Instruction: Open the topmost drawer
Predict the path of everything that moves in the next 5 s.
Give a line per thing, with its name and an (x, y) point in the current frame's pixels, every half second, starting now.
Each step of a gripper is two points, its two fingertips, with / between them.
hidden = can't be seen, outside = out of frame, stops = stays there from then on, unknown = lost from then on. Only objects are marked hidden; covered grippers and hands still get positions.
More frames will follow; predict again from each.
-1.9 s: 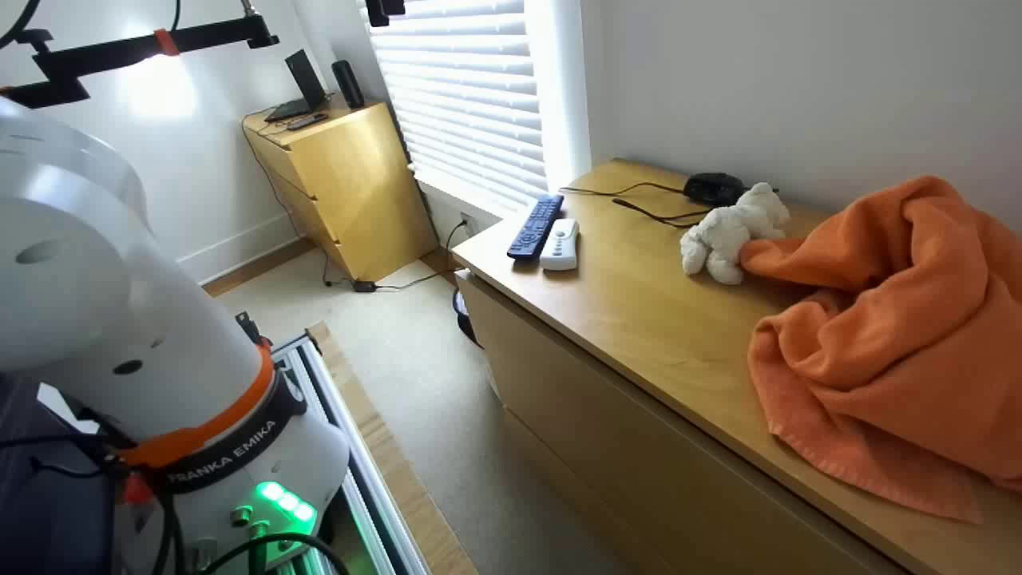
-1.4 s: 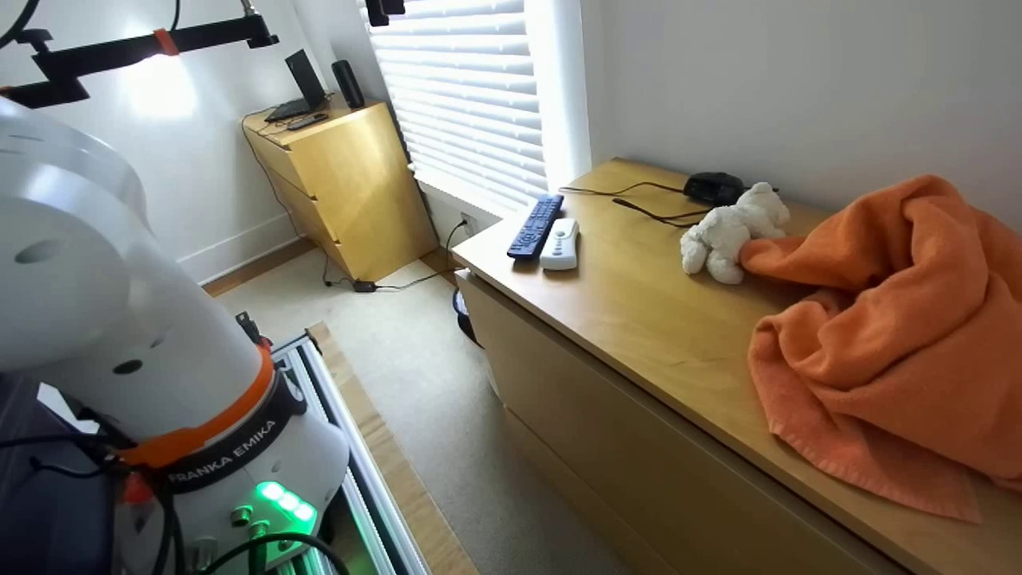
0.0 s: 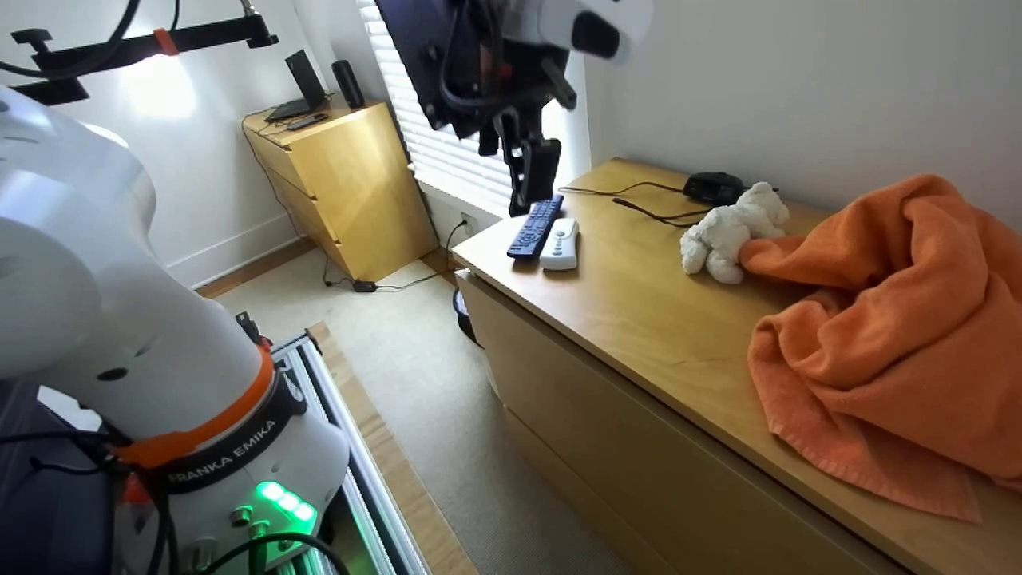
black robot gripper: (519, 212)/(541, 196) (541, 296)/(560, 284) (562, 380)/(578, 371) (582, 388)/(596, 379) (591, 393)/(604, 383) (639, 448)/(650, 442) (661, 452)/(671, 446) (643, 416)/(654, 411) (642, 412)/(653, 406) (643, 396)/(659, 392) (652, 409)/(665, 407)

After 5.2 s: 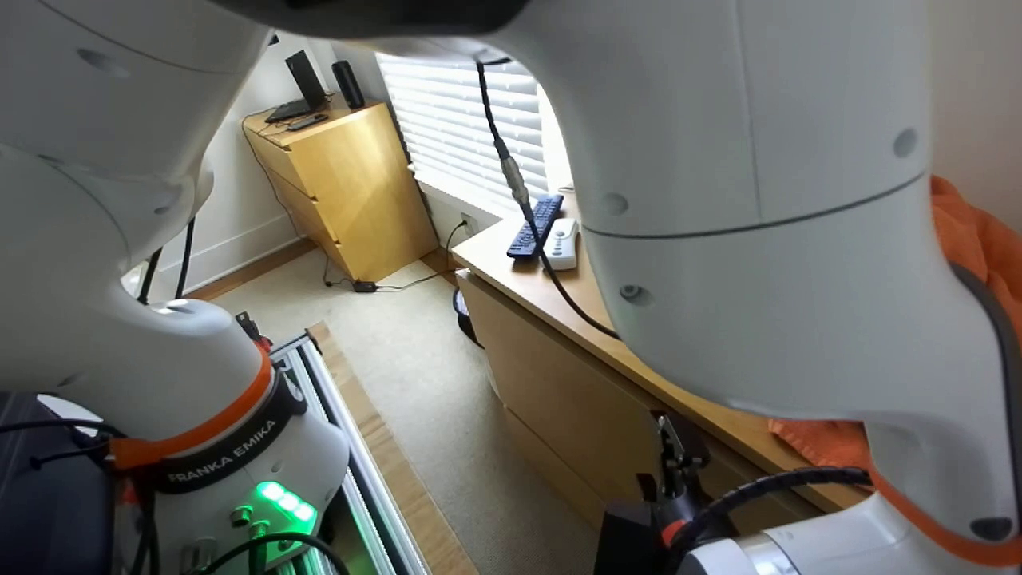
wide wooden drawer: (652, 454) (652, 454) (652, 454) (651, 454) (646, 454) (635, 456) (625, 457) stops
black robot gripper: (656, 415)/(667, 414) (672, 423)/(683, 421) (687, 430)/(699, 429) (699, 437)/(713, 435) (695, 446)/(710, 445) (677, 470)/(693, 469) (662, 498)/(680, 498) (679, 516)/(696, 515) (696, 533)/(712, 532) (699, 547)/(715, 545) (694, 560)/(710, 557)

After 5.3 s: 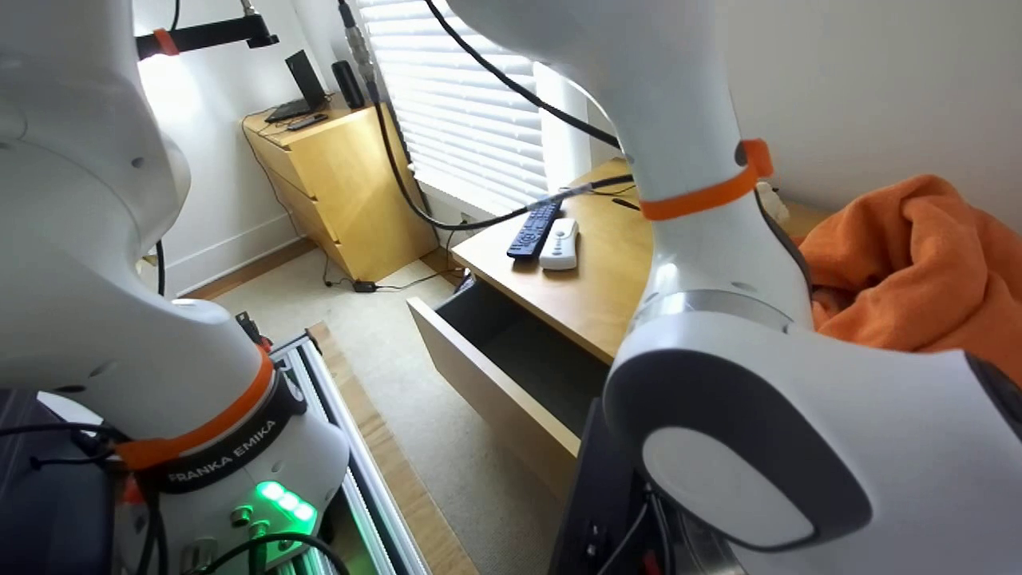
wide wooden drawer: (620, 458) (620, 458) (620, 458) (620, 458) (620, 458) (620, 458) (620, 458) (617, 458) (609, 459) (597, 459) (588, 460)
black robot gripper: (690, 569)/(706, 565) (666, 522)/(682, 519) (654, 446)/(668, 442) (646, 379)/(660, 374) (639, 427)/(654, 422) (632, 483)/(646, 478) (636, 501)/(650, 497) (630, 517)/(644, 512) (609, 532)/(623, 528) (580, 555)/(596, 553) (561, 564)/(577, 563)

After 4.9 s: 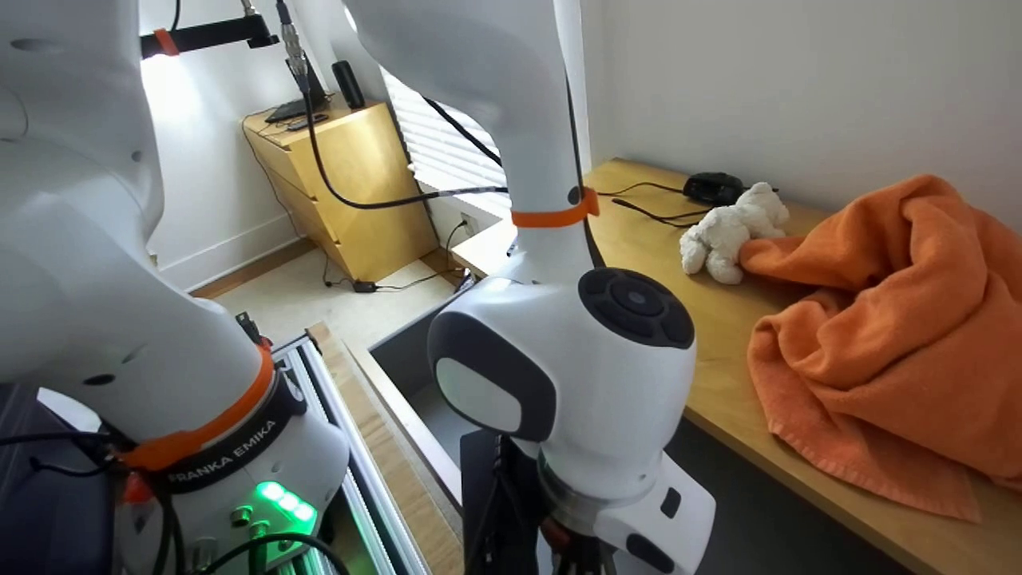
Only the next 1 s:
black robot gripper: (556, 573)/(572, 573) (595, 491)/(611, 488) (643, 389)/(663, 384)

